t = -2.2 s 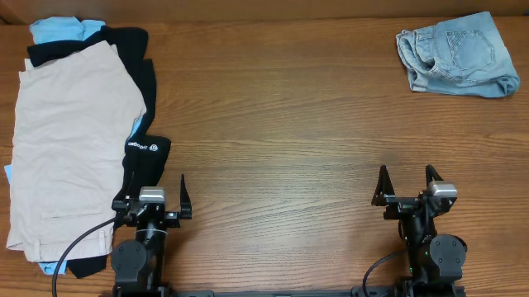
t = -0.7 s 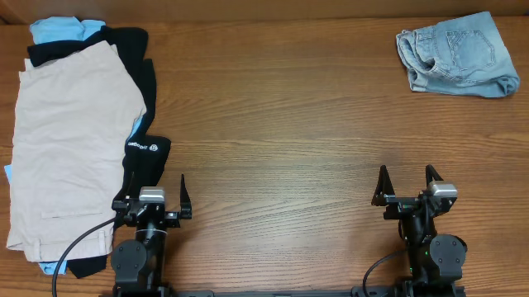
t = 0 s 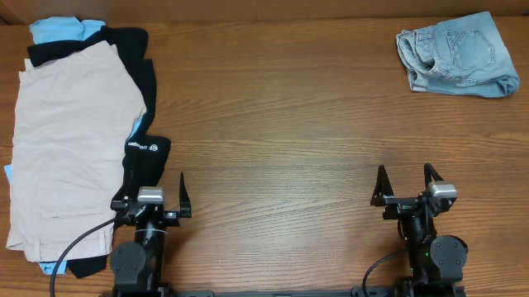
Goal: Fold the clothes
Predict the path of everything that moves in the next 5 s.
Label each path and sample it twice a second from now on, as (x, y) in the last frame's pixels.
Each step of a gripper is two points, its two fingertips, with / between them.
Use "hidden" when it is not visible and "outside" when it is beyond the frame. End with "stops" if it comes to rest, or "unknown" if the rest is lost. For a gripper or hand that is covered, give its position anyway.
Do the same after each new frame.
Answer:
beige shorts: (72, 148) (72, 148) (72, 148) (72, 148) (72, 148) (72, 148) (72, 148) (71, 149) (83, 142) (103, 130) (202, 139)
robot's left gripper: (134, 174)/(180, 175) (113, 173)/(164, 169) (105, 138)/(158, 133) (77, 119)/(130, 113) outside/(38, 112) outside/(25, 150) (11, 179)/(36, 162) (28, 169)/(29, 169) (56, 122)/(56, 122) (223, 98)/(224, 98) (334, 128)/(349, 146)
robot's right gripper: (381, 167)/(425, 165) (390, 162)/(437, 159) (400, 134)/(452, 131) (373, 111)/(417, 108) (360, 117)/(399, 113) (359, 118)/(398, 115) (359, 121)/(396, 119) (360, 121)/(396, 119) (358, 111)/(392, 108) (380, 109)/(414, 112) (429, 110)/(464, 126)

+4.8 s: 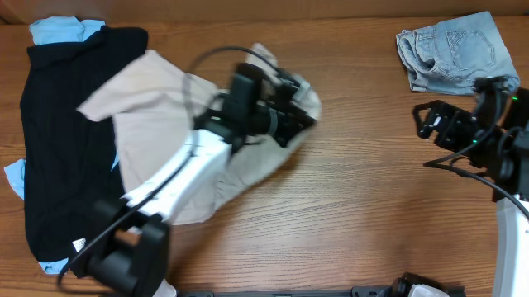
beige shorts: (197, 137) (210, 142) (215, 144) (215, 144) (215, 144) (215, 144) (215, 147) (226, 159) (232, 164) stops
robot's left gripper: (313, 119)/(317, 122) (308, 112)/(333, 129) (195, 86)/(232, 87) (183, 87)/(222, 91) (179, 86)/(218, 90) (179, 87)/(218, 92) (178, 88)/(217, 93) (177, 87)/(217, 92) stops
robot's right gripper: (416, 110)/(451, 123) (427, 109)/(462, 125) (338, 105)/(370, 102) (281, 140)/(310, 126) (285, 145)/(308, 131) (294, 144)/(300, 140) (313, 167)/(315, 167) (320, 218)/(329, 217) (288, 161)/(312, 154) (300, 117)/(329, 107) (304, 106)/(328, 97)

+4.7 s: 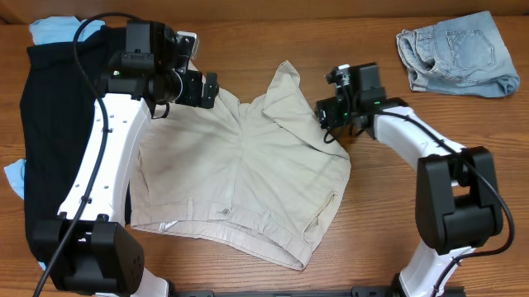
robot's right gripper: (316, 111)/(344, 103) (294, 112)/(314, 102) (290, 118)/(307, 110) (310, 96)/(311, 95) (366, 106)/(382, 113) (364, 104)/(384, 112) (347, 106)/(363, 111) (352, 103)/(357, 104) (339, 105)/(354, 108) (359, 108)/(360, 109) (392, 111)/(396, 113)

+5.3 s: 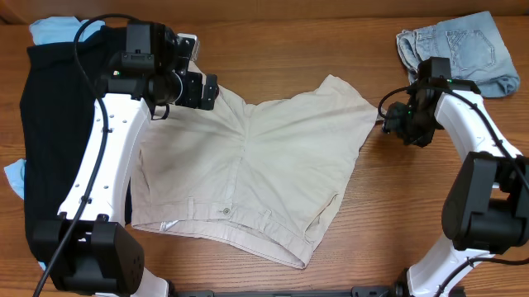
beige shorts: (242, 163) (242, 163) (242, 163) (243, 161) (244, 160) (245, 159) (246, 160) (259, 161) (319, 165) (331, 166) (331, 166)
robot's left gripper: (178, 86)/(217, 91) (183, 84)/(220, 89) (202, 106)/(235, 111) (221, 85)/(251, 99) (253, 77)/(280, 94) (239, 52)/(273, 70) (226, 41)/(263, 60) (226, 40)/(263, 59) (235, 50)/(269, 69) (258, 48)/(288, 72) (231, 39)/(264, 64)
robot's right gripper: (383, 130)/(404, 139) (371, 105)/(394, 113) (369, 102)/(388, 108) (358, 105)/(378, 109) (355, 107)/(376, 112) (340, 126)/(362, 129) (309, 199)/(331, 202) (330, 189)/(354, 209) (425, 167)/(437, 189) (412, 119)/(434, 137) (350, 108)/(376, 116)

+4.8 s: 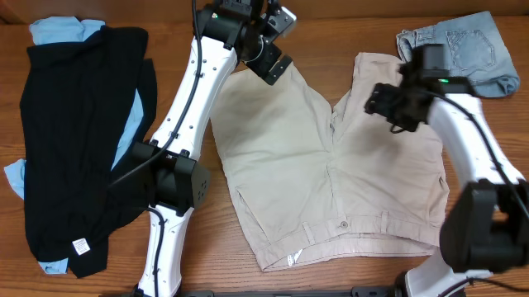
beige shorts: (331, 166) (331, 166) (324, 171) (312, 180) (301, 188) (301, 180) (301, 172) (301, 164) (298, 141) (295, 136) (295, 136)
robot's left gripper: (249, 44)/(280, 68) (204, 34)/(239, 57) (175, 37)/(213, 56) (152, 47)/(192, 62) (227, 51)/(254, 76) (283, 87)/(298, 118) (280, 89)/(298, 118) (224, 77)/(255, 95) (177, 88)/(211, 99) (169, 63)/(207, 72) (153, 29)/(201, 36)
robot's right gripper: (364, 106)/(390, 117) (335, 121)/(361, 124) (282, 165)/(307, 153) (247, 189)/(274, 173) (321, 148)/(356, 155) (332, 191)/(365, 201) (334, 195)/(365, 208) (355, 133)/(379, 144) (340, 86)/(362, 95) (331, 79)/(364, 88) (349, 67)/(390, 74)

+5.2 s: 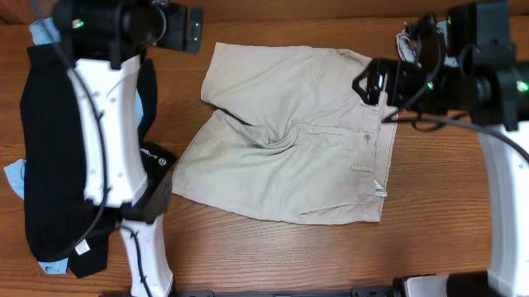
robot's left gripper: (141, 26)/(194, 33) (143, 140)/(191, 131) (163, 186)/(194, 163) (171, 206)/(192, 186) (179, 199)/(192, 184) (178, 197)/(190, 184) (180, 197)/(188, 187) (186, 191)/(187, 190) (185, 187)/(185, 187) (182, 149)/(182, 148) (183, 146)/(183, 146)
robot's right gripper: (358, 91)/(401, 99) (404, 155)/(448, 186) (375, 184)/(410, 213) (372, 184)/(406, 212) (373, 182)/(405, 209) (371, 188)/(401, 217) (368, 191)/(398, 220) (368, 190)/(398, 219) (371, 199)/(397, 224) (359, 211)/(376, 230) (356, 212)/(369, 226)

